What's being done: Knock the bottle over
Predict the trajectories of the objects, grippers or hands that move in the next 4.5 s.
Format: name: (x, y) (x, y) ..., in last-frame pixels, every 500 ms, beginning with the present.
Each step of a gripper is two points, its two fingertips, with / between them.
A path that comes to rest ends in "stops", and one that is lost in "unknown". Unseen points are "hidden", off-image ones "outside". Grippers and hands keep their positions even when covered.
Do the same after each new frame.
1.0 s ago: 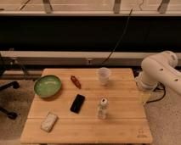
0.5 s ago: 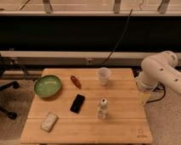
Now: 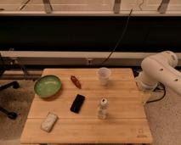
clear plastic bottle with white cap: (103, 109) (103, 109) (103, 109) (103, 109) (103, 109) (103, 109) (103, 109) (103, 109) (100, 109) (91, 116)
robot's right gripper: (140, 104)/(134, 84) (140, 104)/(134, 84) (137, 106)/(134, 94) (134, 108)/(131, 99) (128, 107)/(127, 104) (123, 110)/(122, 107) (119, 111)/(118, 108) (113, 110)/(112, 107) (108, 108)/(106, 105) (103, 106)/(102, 103)

